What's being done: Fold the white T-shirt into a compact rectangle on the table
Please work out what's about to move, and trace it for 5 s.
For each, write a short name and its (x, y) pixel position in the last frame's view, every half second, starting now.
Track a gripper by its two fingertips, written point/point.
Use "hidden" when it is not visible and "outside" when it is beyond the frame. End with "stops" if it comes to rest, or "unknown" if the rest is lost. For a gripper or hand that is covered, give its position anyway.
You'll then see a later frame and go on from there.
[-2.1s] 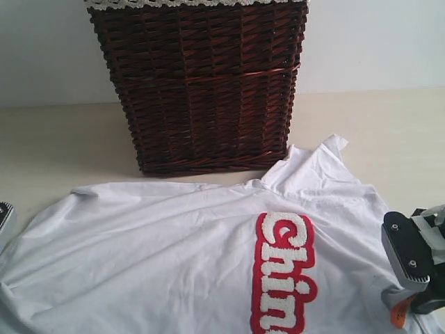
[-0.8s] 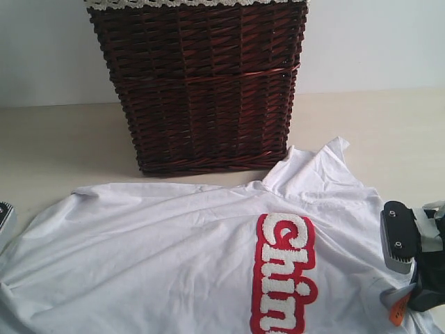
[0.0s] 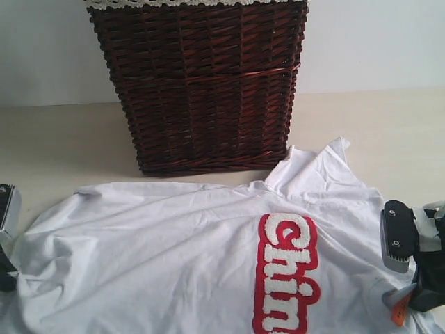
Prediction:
white T-shirt with red lettering: (221, 256) (233, 252) (233, 159) (228, 154) (212, 292) (348, 328) (428, 327) (313, 298) (258, 275) (245, 272) (245, 273)
robot's left gripper: (17, 283)/(16, 288) outside outside outside outside outside outside outside outside outside outside
robot's right gripper: (416, 311)/(416, 308) outside outside outside outside outside outside outside (443, 155)/outside outside outside

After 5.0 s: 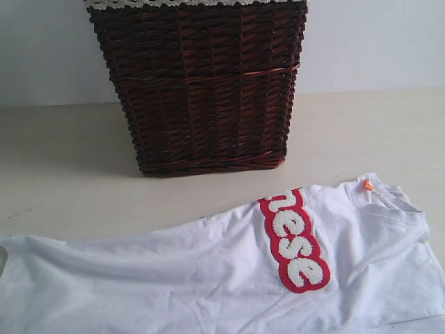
white T-shirt with red lettering: (245, 273) (245, 273) (245, 273) (245, 273) (245, 273) (245, 272) (247, 269) (248, 265) (249, 261) (248, 256) (247, 250)
robot's right gripper: outside outside outside outside outside (419, 207)/(419, 207) (341, 204)/(341, 204) (346, 199)/(346, 199) (246, 180)/(246, 179) (222, 264)/(222, 264) (217, 227)/(217, 227)

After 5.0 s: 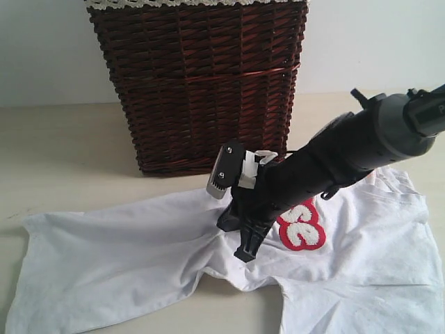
white T-shirt with red lettering: (247, 250) (246, 251) (245, 252) (245, 252) (245, 252) (245, 253) (245, 262) (245, 269) (244, 268) (241, 266) (236, 263)
robot's right gripper: (217, 227)/(217, 227) (186, 260)/(186, 260) (172, 301)/(172, 300) outside/(370, 314) outside outside outside outside (358, 258)/(359, 257) (358, 211)/(358, 211) (377, 181)/(378, 181)

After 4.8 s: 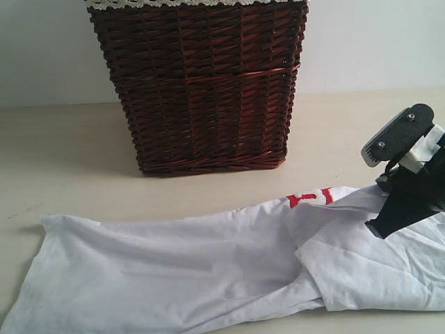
robot's right gripper: (379, 186)/(379, 186) (363, 193)/(382, 180) (368, 211)/(378, 192) (355, 201)/(355, 200) (372, 223)/(372, 222) (361, 240)/(361, 239) (354, 143)/(355, 143) outside (415, 238)/outside (411, 245)/outside (404, 262)/outside

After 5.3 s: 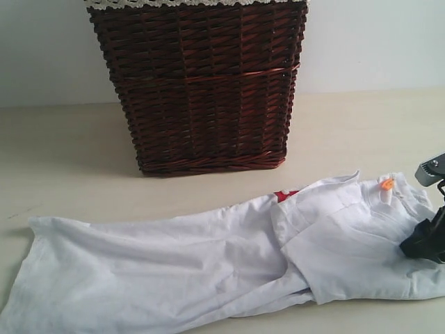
white T-shirt with red lettering: (232, 258) (231, 258) (275, 261) (291, 263) (307, 265) (314, 257) (307, 237) (279, 251) (250, 265) stops
robot's right gripper: (401, 260)/(432, 241) (406, 250)/(410, 248) outside outside outside outside (330, 117)/(334, 116) (253, 152)/(258, 151) (186, 205)/(217, 189) (223, 208)/(224, 207) (205, 299)/(205, 299)

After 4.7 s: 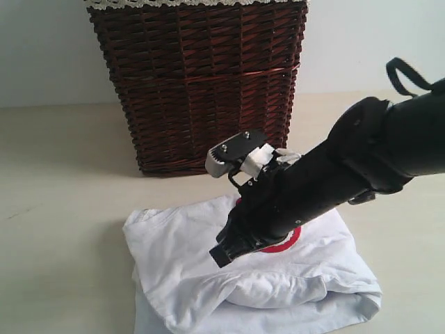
robot's right gripper: (219, 246)/(220, 246) outside (235, 242)/(236, 241) (265, 282)/(265, 282) (366, 41)/(366, 41) outside outside outside outside outside outside

